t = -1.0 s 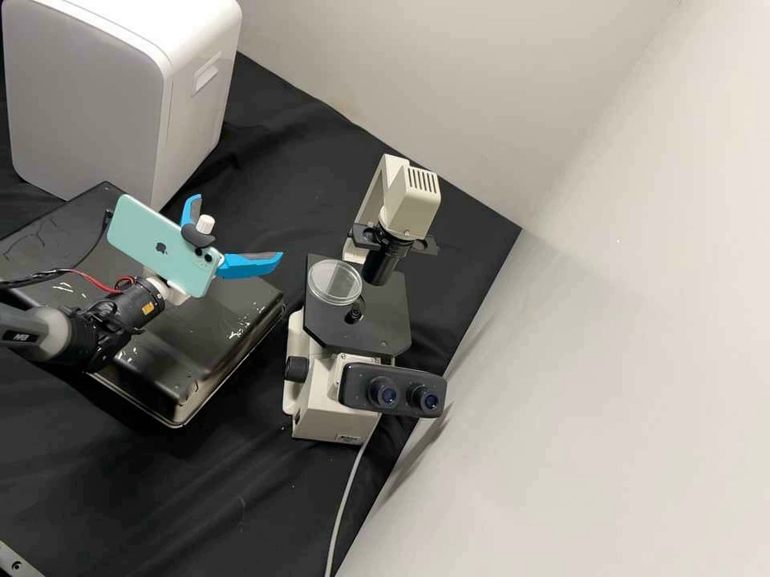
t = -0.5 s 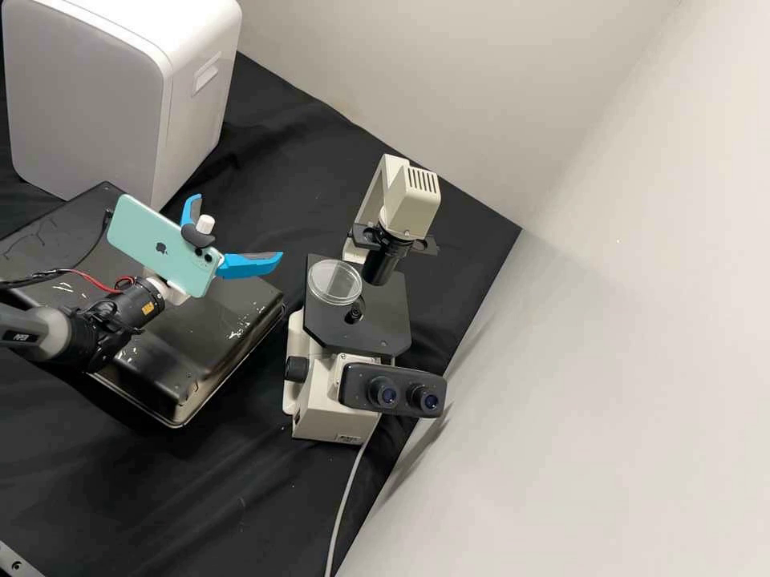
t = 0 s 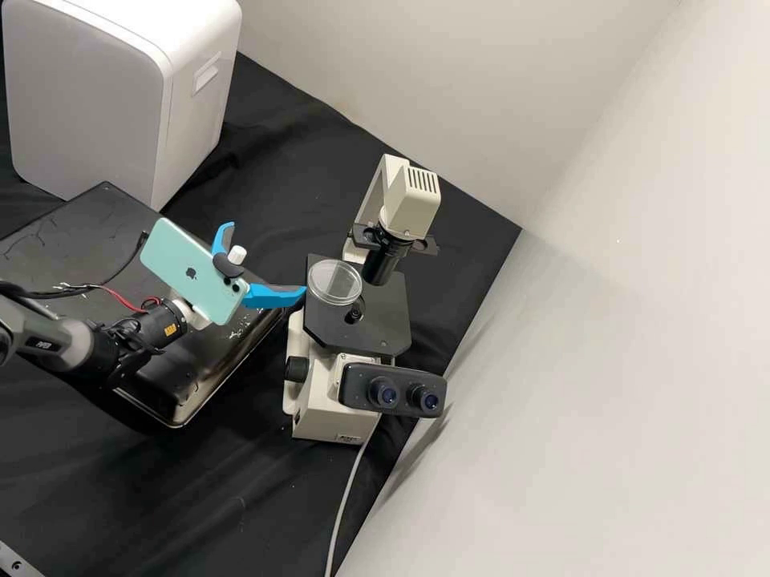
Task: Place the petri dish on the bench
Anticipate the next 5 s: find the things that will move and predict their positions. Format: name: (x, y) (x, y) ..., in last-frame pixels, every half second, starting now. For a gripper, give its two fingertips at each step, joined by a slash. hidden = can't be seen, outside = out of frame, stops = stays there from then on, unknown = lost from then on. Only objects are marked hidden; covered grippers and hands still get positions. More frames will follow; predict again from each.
blue two-finger gripper: (233, 222)/(306, 288) (242, 228)/(309, 284) (256, 232)/(316, 282) (261, 220)/(334, 287) (263, 220)/(336, 287) (275, 238)/(344, 303) (288, 246)/(355, 312) (301, 248)/(367, 313) (316, 249)/(380, 313) (324, 248)/(386, 311) (325, 248)/(387, 310)

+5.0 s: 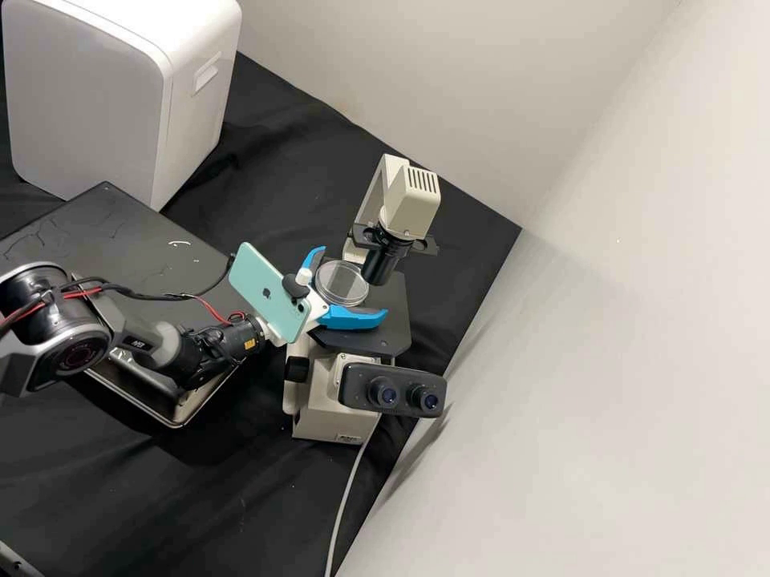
clear petri dish: (342, 284) (342, 284) (344, 284) (346, 285) (348, 285) (343, 284) (327, 282) (311, 280) (288, 279) (244, 282) (220, 276)
blue two-finger gripper: (325, 248)/(387, 310) (325, 248)/(388, 310) (328, 248)/(388, 308) (334, 248)/(386, 303) (339, 250)/(382, 297) (337, 250)/(377, 294) (321, 248)/(361, 291) (304, 245)/(345, 289) (280, 243)/(323, 288) (232, 245)/(279, 290) (206, 239)/(256, 280)

